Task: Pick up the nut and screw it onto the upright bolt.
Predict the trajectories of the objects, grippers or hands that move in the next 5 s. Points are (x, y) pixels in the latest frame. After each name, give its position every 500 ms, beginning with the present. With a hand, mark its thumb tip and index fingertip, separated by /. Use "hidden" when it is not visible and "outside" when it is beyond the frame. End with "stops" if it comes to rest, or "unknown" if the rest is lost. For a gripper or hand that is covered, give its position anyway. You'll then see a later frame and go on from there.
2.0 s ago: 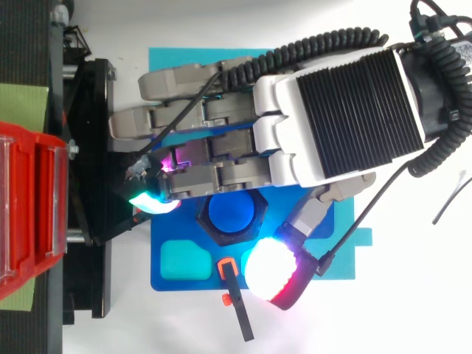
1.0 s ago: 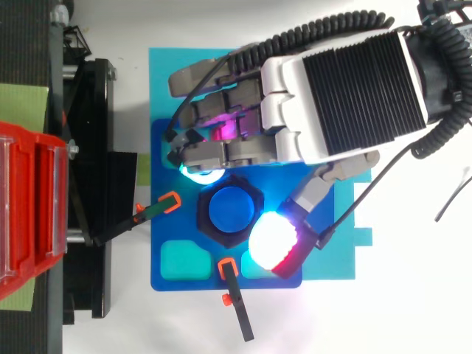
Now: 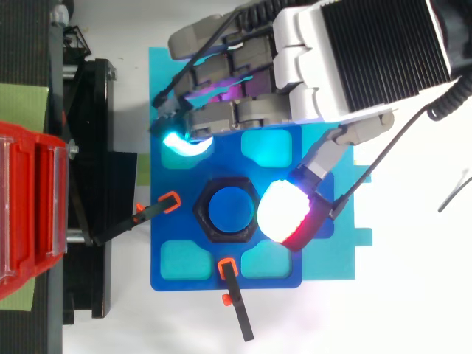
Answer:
five-fingered robot hand: (275, 215)/(188, 147) (268, 248)/(168, 179) (266, 255)/(183, 187) (271, 221)/(214, 156) (274, 210)/(207, 143) (272, 232)/(188, 163) (268, 261)/(169, 190) (265, 282)/(157, 211) (267, 273)/(170, 204) (268, 265)/(182, 195) (269, 244)/(198, 177)

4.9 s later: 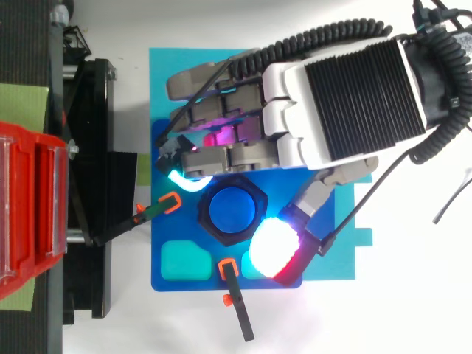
five-fingered robot hand: (268, 251)/(191, 183) (277, 216)/(223, 153) (281, 215)/(198, 146) (274, 255)/(172, 186) (272, 268)/(168, 200) (274, 248)/(193, 180) (280, 217)/(220, 152) (281, 221)/(198, 154) (276, 245)/(178, 176) (271, 268)/(179, 199) (271, 257)/(195, 187)

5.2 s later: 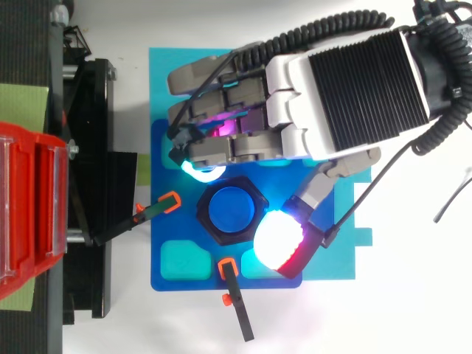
five-fingered robot hand: (271, 244)/(204, 173) (277, 229)/(217, 165) (276, 241)/(188, 169) (269, 272)/(169, 199) (267, 278)/(175, 206) (268, 262)/(190, 190) (268, 256)/(183, 184) (268, 255)/(170, 181) (267, 255)/(160, 181) (261, 262)/(164, 191) (258, 265)/(172, 195)

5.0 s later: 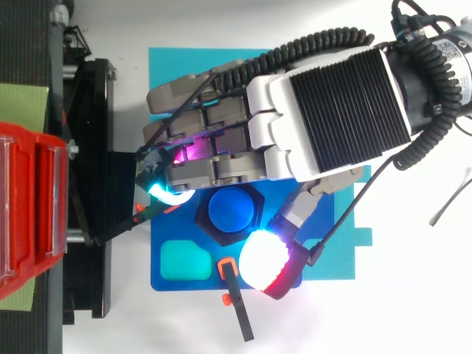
five-fingered robot hand: (258, 265)/(172, 195) (259, 254)/(189, 185) (261, 239)/(201, 174) (263, 231)/(207, 167) (264, 221)/(209, 157) (265, 217)/(212, 150) (263, 223)/(164, 153) (260, 260)/(157, 190) (258, 274)/(168, 204) (260, 265)/(181, 197) (268, 242)/(192, 177)

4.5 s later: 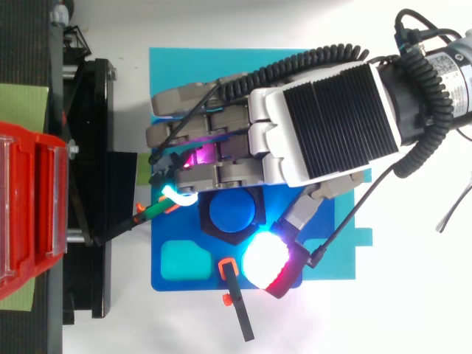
five-fingered robot hand: (260, 265)/(181, 197) (268, 242)/(192, 177) (275, 221)/(202, 159) (276, 226)/(195, 161) (272, 243)/(169, 170) (277, 251)/(184, 178) (279, 269)/(179, 192) (284, 273)/(182, 193) (285, 246)/(188, 168) (292, 247)/(185, 171) (289, 259)/(183, 181)

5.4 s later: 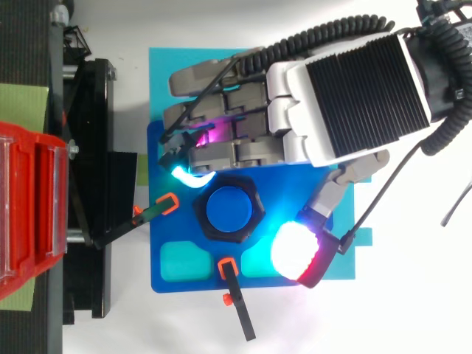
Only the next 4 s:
five-fingered robot hand: (288, 254)/(193, 178) (285, 221)/(227, 156) (309, 214)/(234, 140) (334, 206)/(241, 123) outside outside outside outside outside

